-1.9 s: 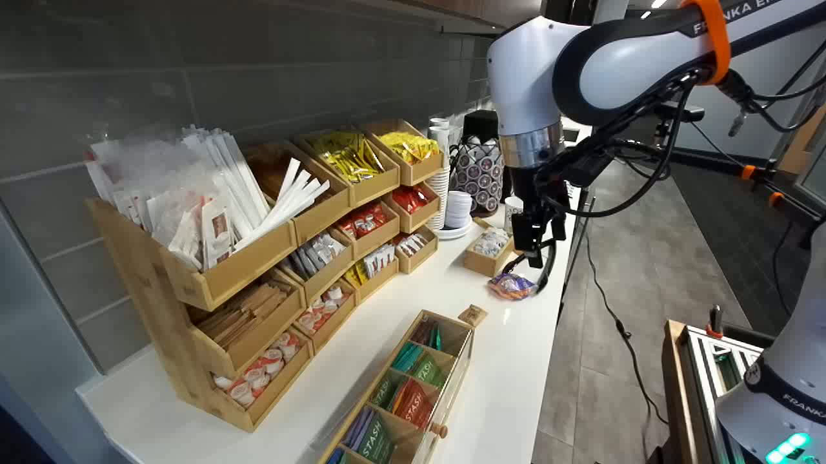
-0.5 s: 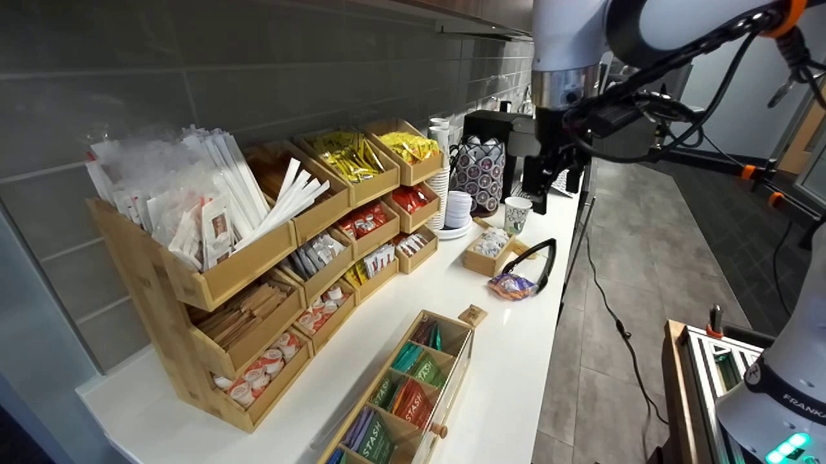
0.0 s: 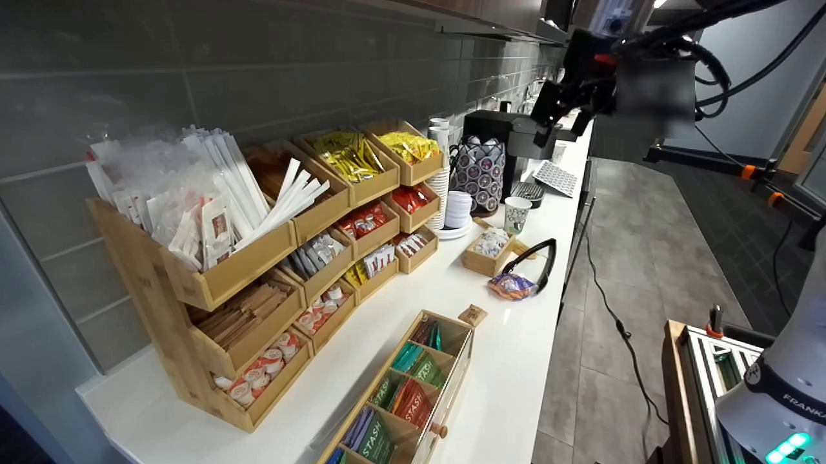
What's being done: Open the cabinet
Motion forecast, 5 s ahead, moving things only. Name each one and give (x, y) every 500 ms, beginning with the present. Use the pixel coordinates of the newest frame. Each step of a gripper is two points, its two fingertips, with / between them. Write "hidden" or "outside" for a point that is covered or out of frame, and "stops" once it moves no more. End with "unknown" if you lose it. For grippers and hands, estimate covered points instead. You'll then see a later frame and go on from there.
gripper: (574, 134)/(540, 143) (556, 77)/(523, 80) (529, 40)/(501, 39) (518, 20)/(493, 13) (520, 15)/(495, 7) outside outside outside outside outside outside

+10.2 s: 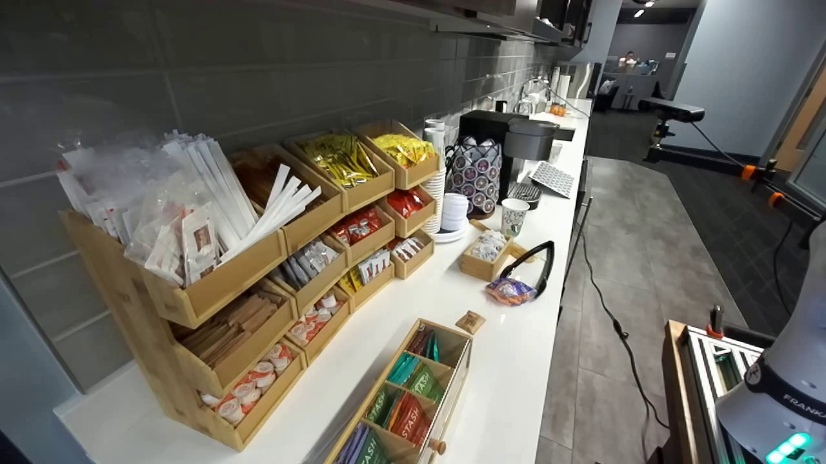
dark brown wooden cabinet door: (449, 6) (466, 5) (481, 5) (490, 5) (498, 5) (510, 5) (524, 5) (535, 5) (537, 5) (547, 5) (573, 5)

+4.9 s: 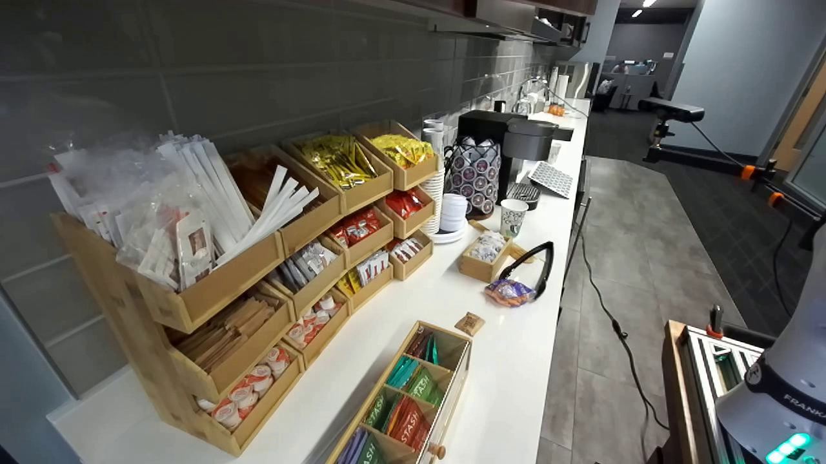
dark brown wooden cabinet door: (568, 5) (604, 5) (647, 5) (699, 5) (758, 3) (805, 1) hidden hidden hidden hidden hidden

